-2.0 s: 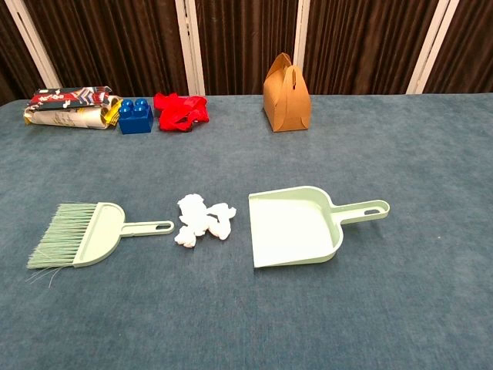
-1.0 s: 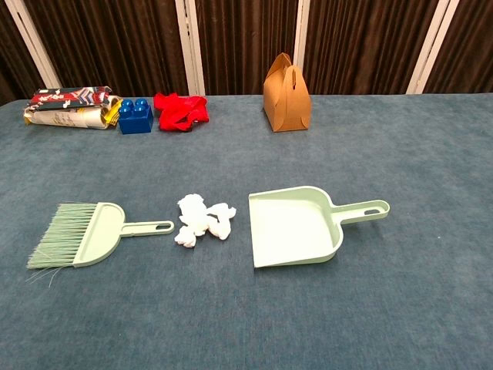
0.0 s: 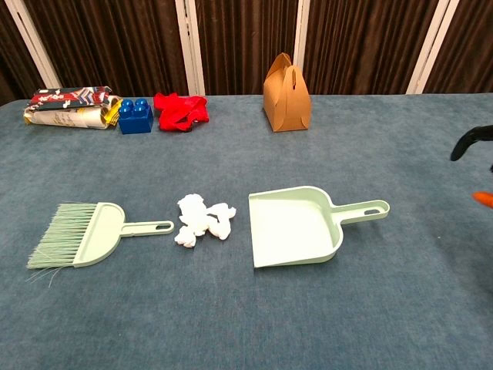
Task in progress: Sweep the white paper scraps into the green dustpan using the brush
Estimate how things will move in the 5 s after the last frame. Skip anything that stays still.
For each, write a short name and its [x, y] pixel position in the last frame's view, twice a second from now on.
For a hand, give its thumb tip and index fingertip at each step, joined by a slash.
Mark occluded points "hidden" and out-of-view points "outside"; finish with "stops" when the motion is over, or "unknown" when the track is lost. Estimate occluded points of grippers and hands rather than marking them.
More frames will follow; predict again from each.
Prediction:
green dustpan: [303, 225] [303, 225] [303, 225] [303, 225] [303, 226] [300, 222] [310, 210] [321, 209] [329, 202] stops
left robot hand: outside outside outside outside outside outside outside outside [21, 180]/[43, 144] [53, 198]/[70, 169] [94, 219]/[107, 193]
right robot hand: [474, 196]/[454, 159] [429, 208]/[417, 183] [395, 219]/[381, 186] [379, 226]/[363, 187] [371, 230]/[362, 204] [364, 223]/[358, 203] [373, 207]/[367, 190] [384, 204]/[377, 187] [391, 195]/[384, 178] stops

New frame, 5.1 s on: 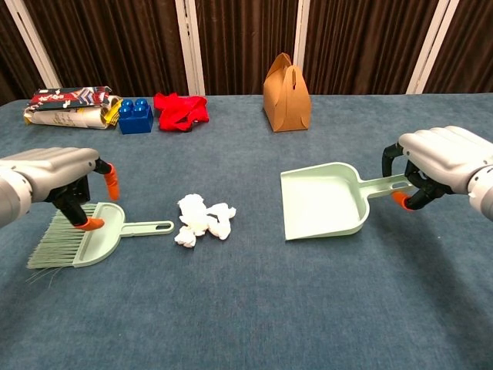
green dustpan: [333, 200] [333, 199] [336, 198] [338, 199] [334, 207] [328, 216] [322, 217] stops
green hand brush: [89, 234] [89, 234] [91, 233] [116, 219] [164, 203] [210, 199] [263, 181] [243, 130] [210, 161] [242, 191] [301, 174]
white crumpled paper scraps: [203, 220] [203, 220] [203, 220] [203, 220] [204, 220] [219, 218] [255, 214] [260, 215] [259, 216] [271, 214] [298, 210]
left robot hand: [102, 223]/[115, 197] [124, 237]/[133, 215] [131, 239]/[138, 220] [149, 216]/[152, 197] [186, 190]/[187, 169] [231, 183]/[231, 163] [283, 164]/[281, 142] [258, 112]/[255, 88] [226, 144]/[227, 121] [261, 176]/[261, 154] [321, 159]/[319, 135]
right robot hand: [394, 195]/[387, 178] [395, 194]/[388, 178] [398, 193]/[390, 176] [400, 193]/[393, 175] [397, 197]/[389, 180] [392, 204]/[383, 187] [384, 207]/[375, 188] [382, 210]/[373, 191] [384, 209]/[376, 191] stops

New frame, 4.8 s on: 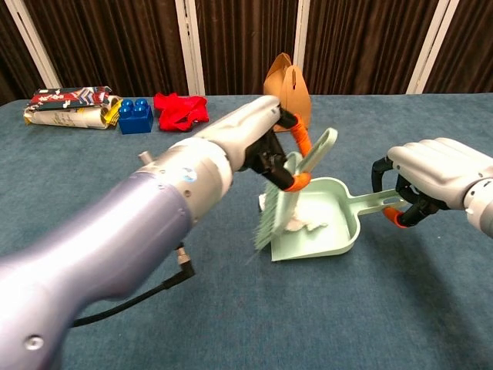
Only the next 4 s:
green dustpan: [321, 217] [321, 218] [322, 220] [324, 226] [324, 229] stops
green hand brush: [287, 194] [303, 145] [241, 109] [175, 106] [132, 103] [90, 109] [95, 148] [137, 187] [137, 187]
white crumpled paper scraps: [290, 212] [306, 209] [306, 212] [308, 219] [308, 221] stops
left robot hand: [308, 178]/[307, 154] [320, 131]/[317, 106] [252, 94]/[251, 69] [180, 89]/[186, 69] [131, 89]/[140, 71] [81, 97]/[94, 80] [48, 108]/[77, 66] [29, 118]/[75, 27] [5, 134]/[44, 29]
right robot hand: [386, 210]/[377, 192] [385, 210]/[377, 191] [387, 214]/[378, 194] [391, 219]/[380, 195] [400, 214]/[376, 171] [405, 212]/[373, 156] [405, 212]/[374, 156] [421, 203]/[390, 146] [443, 193]/[412, 134]

